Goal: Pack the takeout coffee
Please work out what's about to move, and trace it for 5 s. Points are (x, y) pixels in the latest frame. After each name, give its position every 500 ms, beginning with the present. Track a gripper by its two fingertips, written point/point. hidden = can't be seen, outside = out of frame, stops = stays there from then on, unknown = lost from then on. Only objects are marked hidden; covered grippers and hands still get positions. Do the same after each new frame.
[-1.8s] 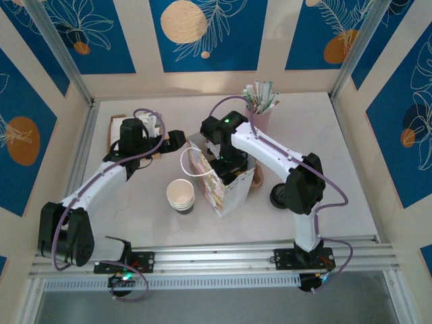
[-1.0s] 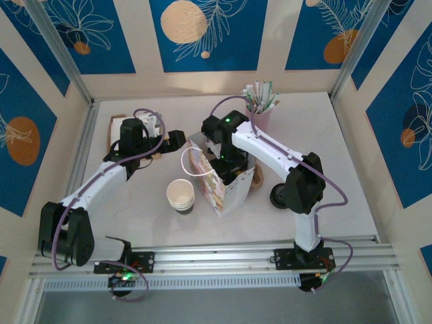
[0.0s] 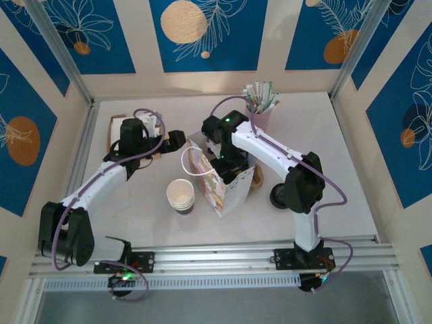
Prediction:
robot's left gripper: (168, 139)/(185, 136) (168, 139)/(185, 136) (168, 139)/(185, 136) (168, 139)/(185, 136) (168, 139)/(185, 136) (168, 139)/(185, 136) (168, 139)/(185, 135) (164, 136)/(181, 133) (168, 125)/(183, 123) (185, 133)/(197, 132) (186, 134)/(197, 132)

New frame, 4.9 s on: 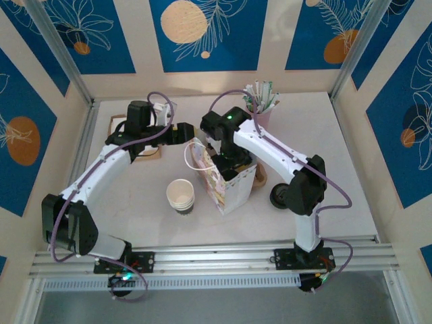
robot's left gripper: (186, 134)/(197, 132) (186, 134)/(197, 132) (186, 134)/(197, 132) (186, 134)/(197, 132) (185, 134)/(197, 132) (183, 135)/(197, 133) (180, 132)/(196, 131) (173, 124)/(190, 124) (146, 124)/(165, 128) (150, 122)/(171, 122) (173, 100)/(190, 96)
robot's right gripper: (219, 180)/(239, 169) (220, 179)/(240, 168) (220, 178)/(240, 167) (220, 179)/(241, 167) (220, 175)/(241, 163) (218, 172)/(239, 160) (220, 165)/(242, 153) (223, 157)/(246, 145) (248, 152)/(272, 141) (270, 118)/(287, 120) (270, 94)/(277, 96)

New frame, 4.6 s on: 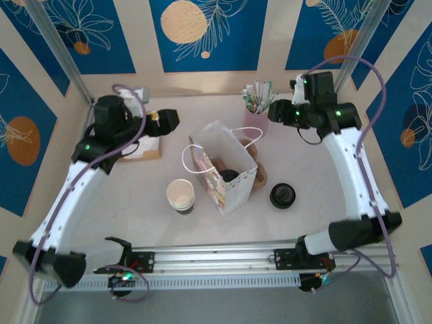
robot's left gripper: (156, 115)/(177, 114) (175, 100)/(190, 96) stops
robot's right gripper: (271, 113)/(284, 115) (266, 92)/(272, 93) (248, 99)/(253, 100) (250, 102)/(256, 102) (253, 104)/(259, 105) (255, 107)/(258, 107) (258, 106)/(258, 106) (258, 98)/(261, 98) (255, 98)/(261, 98) (258, 106)/(262, 106) (263, 104)/(267, 105)

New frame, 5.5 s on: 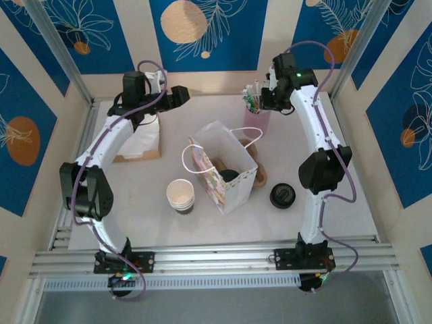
white wrapped straw: (265, 113) (265, 113) (265, 113) (265, 110) (266, 107) (261, 90) (249, 105) (236, 122) (223, 134) (221, 155) (223, 168)
robot's left gripper: (178, 99)/(190, 94) (178, 99)/(190, 94) (178, 100)/(190, 94) (178, 100)/(190, 94) (175, 102)/(188, 97) (163, 106)/(179, 100) (147, 118)/(167, 111) (138, 123)/(158, 115) (136, 132)/(155, 124) (126, 134)/(141, 129) (128, 133)/(141, 129)
robot's right gripper: (264, 106)/(268, 107) (264, 109)/(268, 109) (265, 110)/(268, 110) (267, 109)/(268, 109) (274, 97)/(275, 97) (282, 91)/(282, 91) (283, 104)/(284, 103) (251, 123)/(252, 122) (232, 130)/(232, 130) (214, 136)/(220, 132) (213, 131)/(232, 122)

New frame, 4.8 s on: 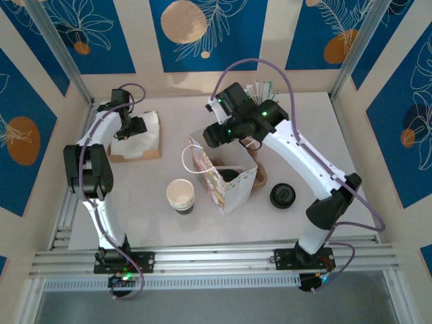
white paper napkin: (135, 135) (135, 135) (135, 135) (135, 135) (136, 135) (135, 133) (134, 126) (134, 106) (148, 93) (178, 90) (206, 92)
robot's left gripper: (128, 135)/(142, 131) (129, 134)/(140, 131) (132, 135)/(140, 134) (136, 136)/(140, 135) (137, 136)/(138, 136) (136, 134)/(137, 134) (132, 118)/(132, 118) (131, 102)/(131, 102) (146, 89)/(146, 89) (176, 87)/(176, 87) (205, 88)/(205, 88)
robot's right gripper: (210, 138)/(225, 130) (220, 125)/(241, 119) (223, 124)/(242, 122) (223, 124)/(242, 122) (222, 124)/(242, 122) (222, 125)/(241, 122) (220, 126)/(239, 123) (216, 128)/(235, 125) (220, 125)/(238, 122) (216, 127)/(227, 122) (193, 134)/(204, 124)

